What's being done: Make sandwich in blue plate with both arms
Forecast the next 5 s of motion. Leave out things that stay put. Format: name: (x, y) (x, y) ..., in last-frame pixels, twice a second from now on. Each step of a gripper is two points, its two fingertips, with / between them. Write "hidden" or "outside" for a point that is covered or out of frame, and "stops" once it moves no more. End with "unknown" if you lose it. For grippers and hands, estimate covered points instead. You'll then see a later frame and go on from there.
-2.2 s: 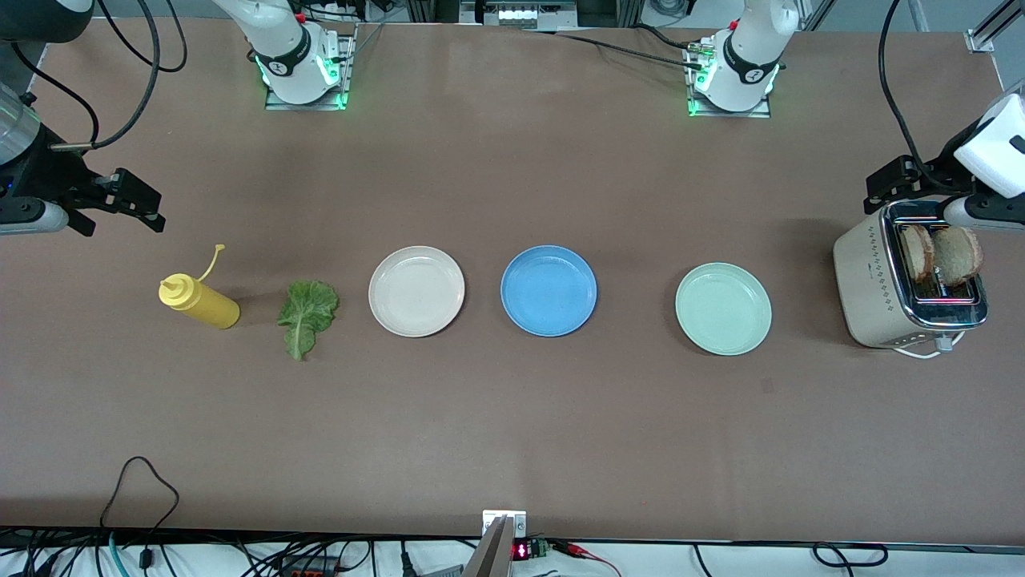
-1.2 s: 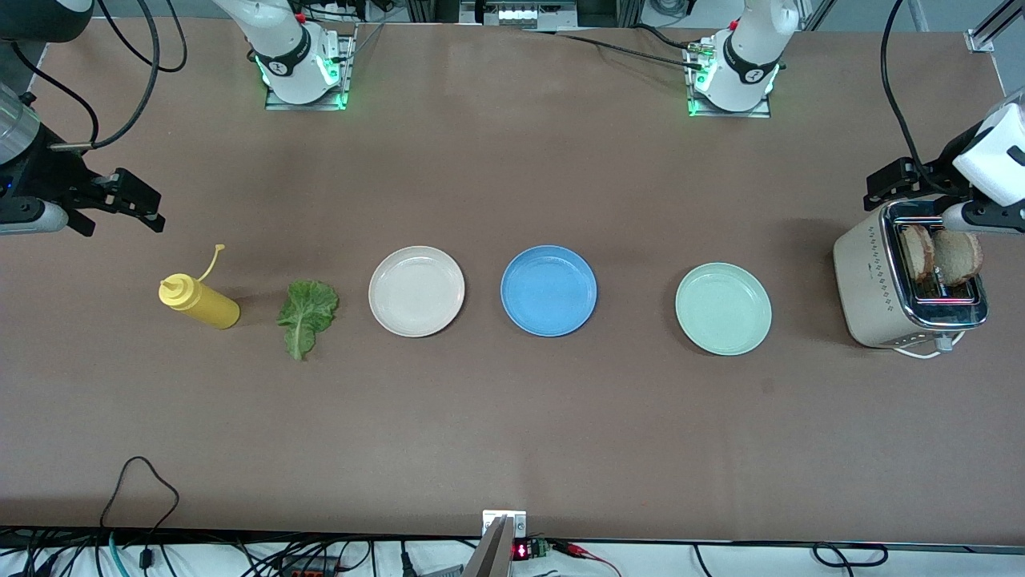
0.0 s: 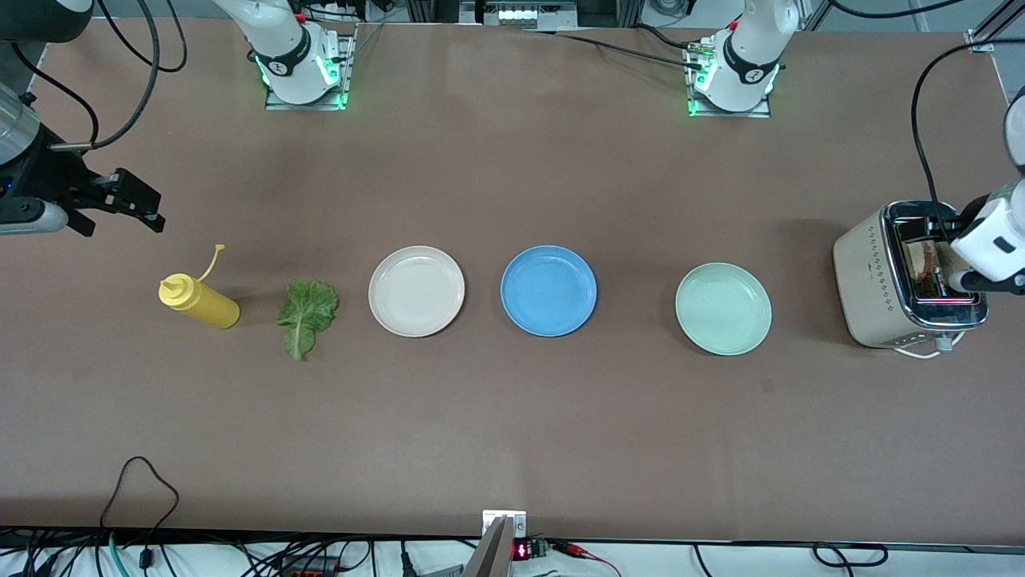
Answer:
toasted bread slice: (918, 253) (918, 253) (918, 253) (916, 251) (863, 244) (700, 243) (565, 261) (541, 281) (543, 282) (546, 283) (551, 288)
robot's left gripper: (909, 237)/(974, 236) (907, 252)/(964, 253) (906, 249)/(928, 250) (926, 246)/(931, 247) (900, 220)/(907, 221) (706, 221)/(710, 222) (581, 253)/(583, 254) (557, 276)/(559, 277) (558, 275)/(560, 277) (556, 273)/(566, 280) (586, 267)/(610, 286)
robot's right gripper: (93, 231)/(158, 227) (94, 232)/(159, 228) (94, 232)/(159, 228) (97, 233)/(161, 230) (147, 266)/(204, 261) (221, 295)/(271, 288) (277, 319)/(320, 312) (279, 335)/(320, 328) (287, 340)/(304, 336) (293, 343)/(294, 342) (292, 341)/(293, 340)

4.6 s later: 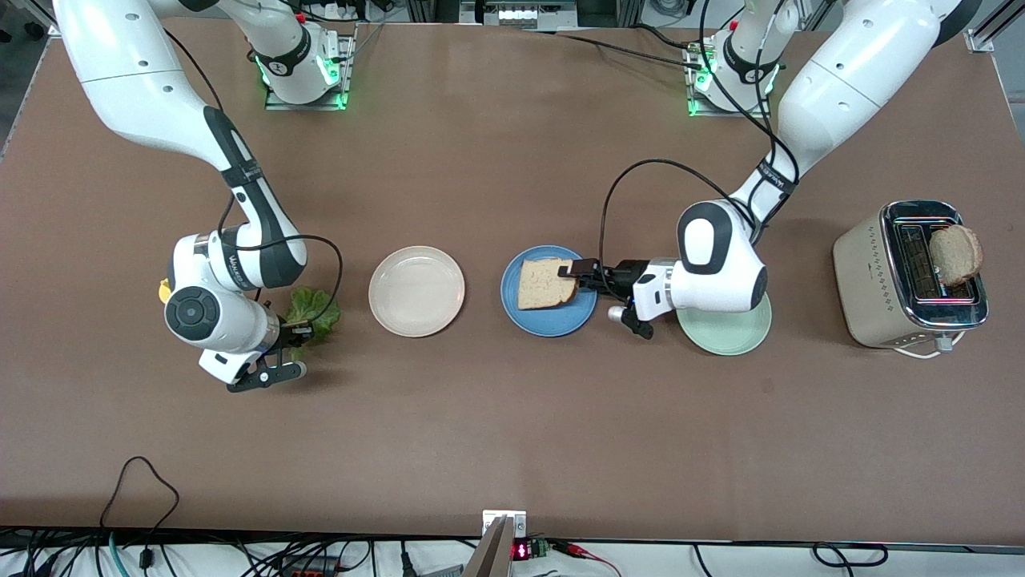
green lettuce leaf: (311, 317) (303, 309) (380, 289) (476, 281) (524, 280) (533, 286) stops
robot's left gripper: (559, 273)/(572, 282) (597, 265)/(621, 287) (658, 263)/(689, 286) (725, 254)/(771, 269) (773, 269)/(826, 279) (784, 268)/(838, 277) (786, 267)/(841, 276) (798, 269)/(852, 277) (802, 270)/(858, 278) (802, 270)/(857, 278) (808, 275)/(865, 282)
robot's right gripper: (291, 344)/(293, 344) (299, 338)/(300, 337) (379, 313)/(381, 311) (485, 294)/(486, 292) (535, 296)/(536, 294) (552, 298)/(553, 295) (538, 321)/(554, 294) (436, 335)/(471, 294) (281, 340)/(322, 296) (174, 335)/(199, 285) (127, 303)/(140, 250)

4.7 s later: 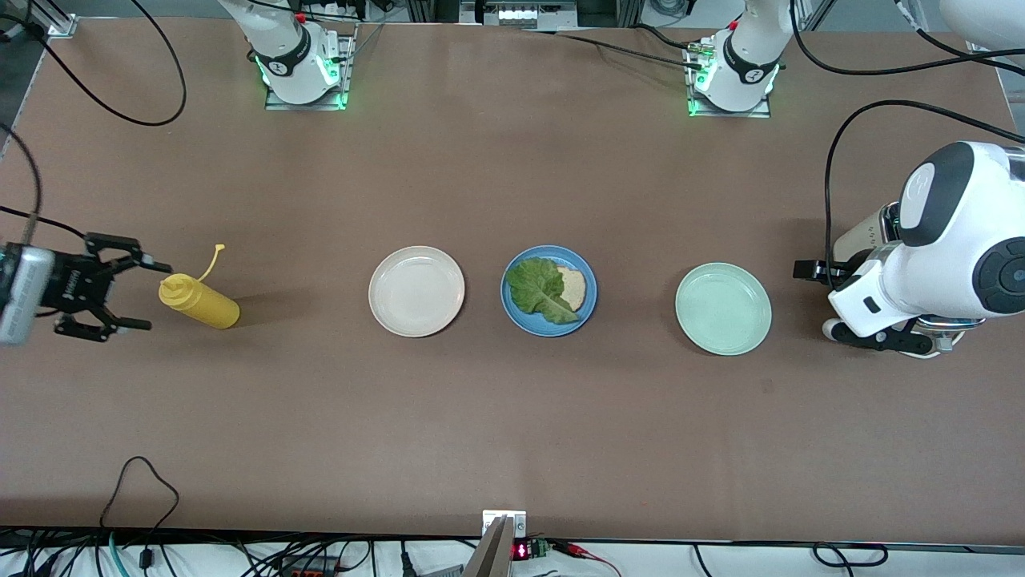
yellow mustard squeeze bottle: (200, 300) (200, 300) (200, 300) (200, 300) (200, 300) (200, 300) (201, 306) (232, 310) (306, 311) (381, 312) (430, 297)
robot's left gripper: (802, 272)/(858, 280) (818, 276)/(874, 282) (822, 277)/(879, 282) (823, 281)/(879, 286) (823, 281)/(879, 287) (823, 281)/(880, 287) (823, 281)/(880, 287) (824, 282)/(880, 287) (828, 282)/(885, 287) (839, 287)/(896, 291) (840, 288)/(897, 291)
robot's right gripper: (152, 324)/(171, 272) (131, 300)/(142, 250) (159, 310)/(171, 264) (173, 322)/(186, 280) (193, 322)/(204, 281) (209, 325)/(218, 283) (220, 318)/(225, 291) (248, 334)/(250, 310) (318, 340)/(317, 315) (368, 335)/(369, 310) (431, 315)/(433, 292)

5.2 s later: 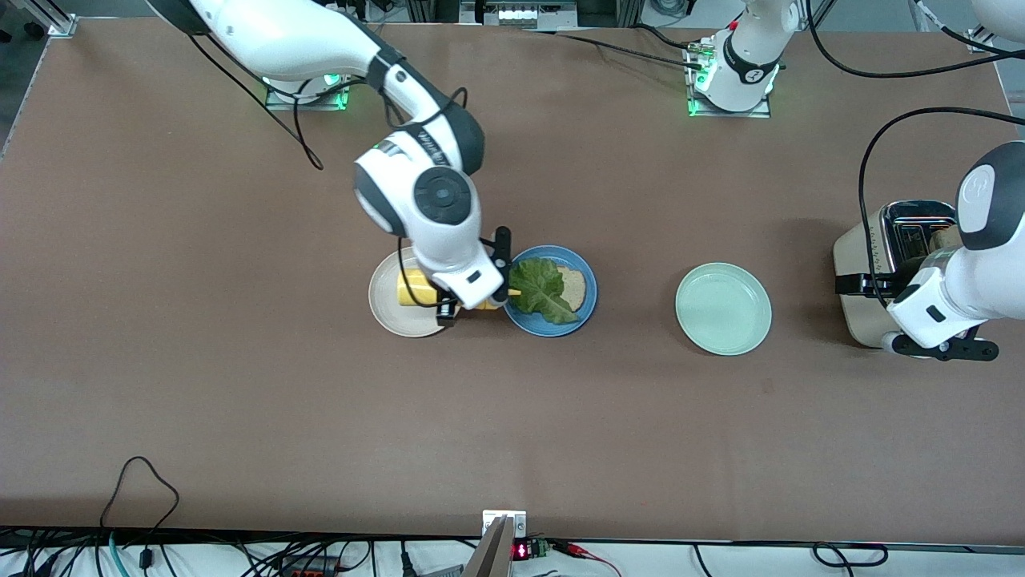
yellow mustard squeeze bottle: (442, 290) (461, 287) (435, 293) (409, 300) (320, 309) (244, 305) (242, 311) (252, 314) stops
robot's left gripper: (840, 288)/(897, 291) (839, 288)/(896, 292) (840, 289)/(897, 292) (840, 289)/(898, 292) (839, 289)/(897, 293) (839, 289)/(896, 292) (848, 279)/(905, 281) (925, 253)/(989, 251) (940, 245)/(1002, 247) (950, 243)/(1006, 251) (953, 247)/(969, 250)
robot's right gripper: (446, 310)/(448, 289) (460, 308)/(460, 287) (456, 311)/(456, 290) (414, 322)/(416, 301) (318, 330)/(320, 306) (265, 327)/(265, 303) (261, 327)/(261, 306) (278, 327)/(279, 307) (280, 326)/(281, 306) (261, 338)/(265, 295) (202, 327)/(206, 283)

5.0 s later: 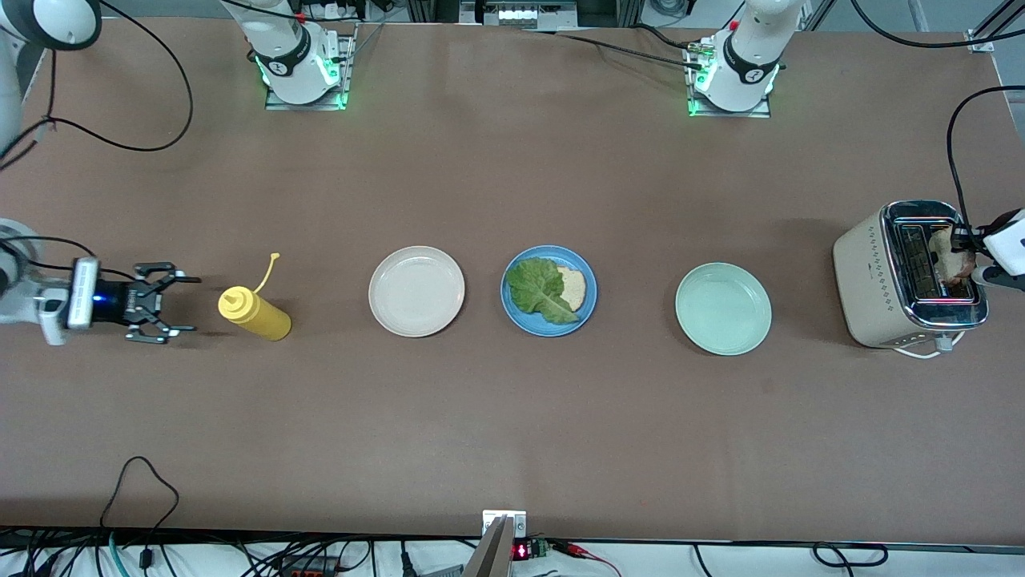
toasted bread slice: (953, 253) (959, 258) (963, 250) (865, 266) (767, 282) (672, 296) (602, 290) (540, 286) stops
robot's left gripper: (954, 248)/(968, 250) (973, 245)/(982, 247) (985, 225)/(994, 228) (886, 239)/(894, 242) (788, 248)/(795, 251) (691, 281)/(696, 284) (590, 288)/(594, 289) (557, 276)/(560, 277) (557, 275)/(564, 278) (569, 278)/(594, 295) (631, 269)/(663, 294)
robot's right gripper: (198, 326)/(202, 282) (135, 330)/(146, 281) (94, 309)/(127, 262) (109, 248)/(166, 218) (106, 179)/(172, 165) (93, 163)/(161, 155) (93, 166)/(161, 159) (91, 165)/(158, 162) (91, 168)/(158, 165) (91, 172)/(158, 169) (85, 174)/(153, 172)

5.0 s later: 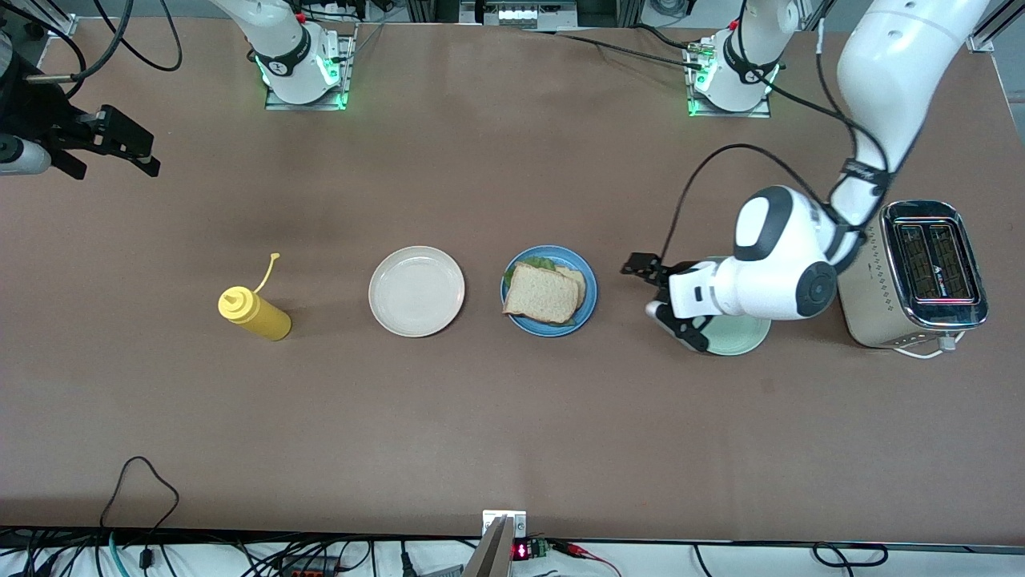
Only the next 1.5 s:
robot's left gripper: (623, 269)/(654, 294) (725, 268)/(771, 291) (811, 252)/(875, 272) (869, 207)/(939, 219)

